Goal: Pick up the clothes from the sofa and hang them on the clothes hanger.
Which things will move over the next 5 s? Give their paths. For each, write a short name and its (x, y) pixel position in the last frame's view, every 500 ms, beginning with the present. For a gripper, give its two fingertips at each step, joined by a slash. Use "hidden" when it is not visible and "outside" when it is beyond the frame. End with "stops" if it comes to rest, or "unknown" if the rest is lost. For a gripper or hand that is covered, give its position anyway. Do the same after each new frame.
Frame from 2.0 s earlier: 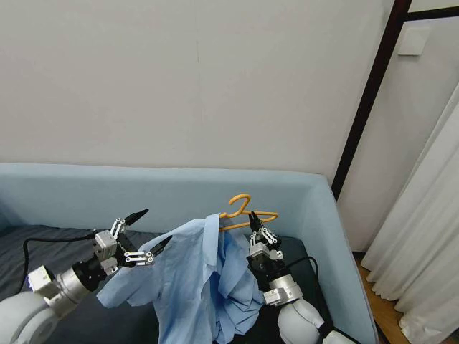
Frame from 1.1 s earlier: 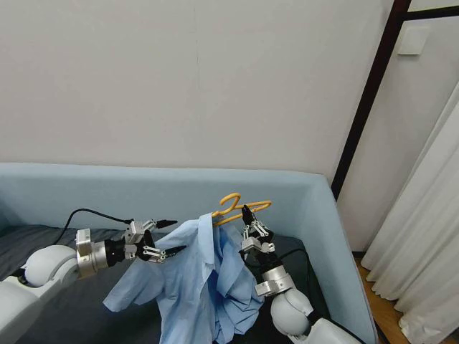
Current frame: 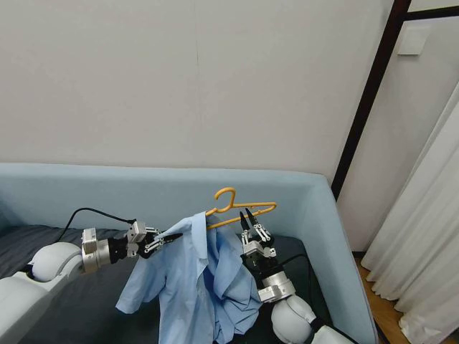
light blue shirt: (194, 279) (190, 275) (188, 272) (186, 272) (186, 272) (190, 269) (197, 263) (194, 268) (189, 272) stops
orange clothes hanger: (219, 216) (212, 209) (207, 203) (205, 201) (204, 202) (206, 203) (208, 200) (208, 199) (206, 197) stops
robot's left gripper: (179, 233)/(180, 234) (172, 224)/(173, 224) (167, 220)/(167, 220) (166, 218)/(167, 219) (166, 219)/(166, 220) (167, 220)/(167, 220) (168, 219)/(168, 220) (167, 215)/(168, 215) (166, 216)/(166, 216) stops
robot's right gripper: (248, 211)/(243, 214) (252, 232)/(233, 236) (246, 247)/(231, 246) (234, 247)/(227, 247) (224, 250)/(224, 250) (250, 220)/(250, 220) (275, 183)/(275, 183) (281, 185)/(281, 185) (258, 218)/(257, 218) (231, 257)/(217, 267) (239, 246)/(218, 257)

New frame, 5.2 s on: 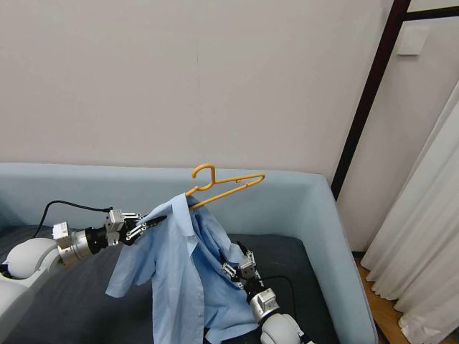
light blue shirt: (187, 272) (187, 271) (193, 266) (194, 260) (195, 253) (196, 251) (203, 254) (209, 256) (210, 256) (211, 257) (211, 264)
orange clothes hanger: (204, 196) (204, 196) (204, 193) (206, 195) (209, 196) (214, 201) (214, 199) (216, 198) (220, 198) (225, 199) (229, 210)
robot's left gripper: (163, 215)/(163, 216) (163, 215)/(163, 216) (163, 213)/(163, 214) (167, 214)/(167, 215) (164, 211)/(164, 212) (165, 222)/(165, 222) (169, 217)/(169, 217) (172, 211)/(172, 212) (171, 206)/(172, 207) (178, 195)/(178, 196) (180, 221)/(180, 222)
robot's right gripper: (238, 244)/(221, 252) (237, 244)/(233, 245) (256, 214)/(256, 214) (278, 183)/(277, 183) (276, 168)/(276, 168) (250, 172)/(250, 172) (233, 208)/(233, 208) (223, 243)/(223, 243) (230, 254)/(226, 261) (262, 216)/(254, 237) (278, 211)/(273, 238)

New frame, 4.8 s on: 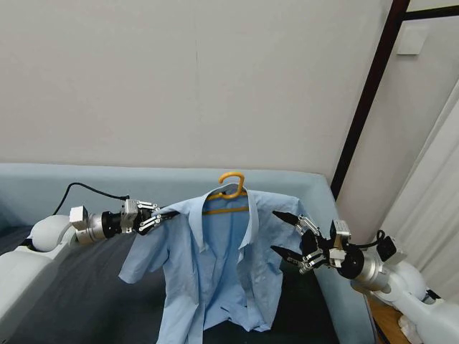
light blue shirt: (212, 258) (213, 272) (216, 278) (218, 279) (220, 265) (240, 243) (249, 232) (258, 227) (262, 228) (263, 228) (269, 219)
orange clothes hanger: (227, 199) (233, 223) (237, 236) (238, 240) (241, 214) (249, 176) (250, 164) (256, 158) (259, 157) (261, 157) (265, 146)
robot's left gripper: (179, 206)/(179, 207) (184, 232)/(184, 232) (191, 237)/(191, 238) (192, 238)/(192, 238) (189, 219)/(189, 224) (167, 181)/(179, 197) (172, 204)/(191, 226) (191, 217)/(214, 232) (236, 202)/(254, 219) (260, 201)/(265, 209) (261, 189)/(261, 189)
robot's right gripper: (275, 212)/(274, 242) (280, 221)/(273, 248) (277, 237)/(273, 261) (277, 252)/(277, 260) (276, 234)/(276, 236) (292, 193)/(291, 195) (291, 188)/(290, 190) (301, 174)/(299, 175) (295, 181)/(294, 182) (300, 177)/(298, 179) (307, 170)/(305, 171)

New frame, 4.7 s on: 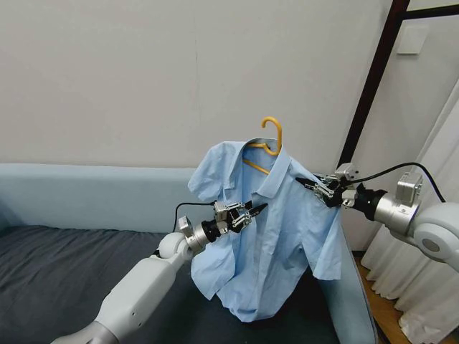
light blue shirt: (264, 226) (272, 214) (282, 207) (304, 203) (352, 162) (387, 161) (382, 163) (367, 163) (366, 154) (374, 140) (380, 128)
orange clothes hanger: (263, 156) (267, 140) (278, 132) (310, 123) (382, 72) (432, 67) (426, 70) (408, 72) (404, 64) (410, 51) (414, 41)
robot's left gripper: (262, 201)/(264, 205) (258, 173)/(258, 173) (249, 189)/(251, 192) (214, 219)/(226, 233) (190, 219)/(211, 238) (182, 221)/(204, 241) (195, 213)/(216, 231) (190, 214)/(210, 231) (186, 213)/(207, 229) (182, 213)/(203, 229) (181, 211)/(202, 227)
robot's right gripper: (301, 177)/(299, 178) (311, 161)/(309, 162) (318, 151)/(316, 153) (341, 146)/(338, 147) (407, 106)/(403, 107) (452, 112)/(447, 113) (441, 123)/(437, 124) (405, 105)/(402, 106) (414, 77)/(411, 78) (409, 61)/(406, 61) (416, 60)/(413, 61)

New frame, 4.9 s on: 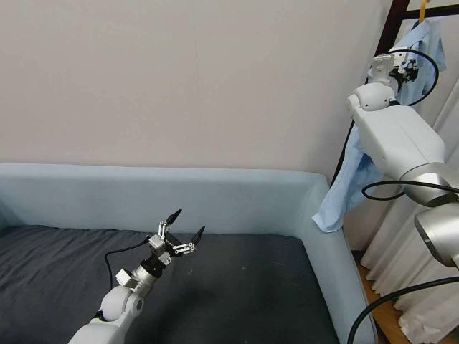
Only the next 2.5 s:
light blue shirt: (380, 128) (377, 131) (375, 134) (373, 132) stops
orange clothes hanger: (415, 40) (411, 46) (406, 51) (399, 52) stops
robot's left gripper: (181, 211)/(202, 227) (179, 210)/(200, 226) (177, 210)/(198, 225) (169, 209)/(192, 223) (152, 225)/(179, 228) (155, 260)/(188, 257)
robot's right gripper: (416, 60)/(413, 60) (411, 66)/(408, 66) (403, 71)/(400, 71) (389, 61)/(364, 62) (347, 141)/(316, 146) (357, 253)/(321, 252)

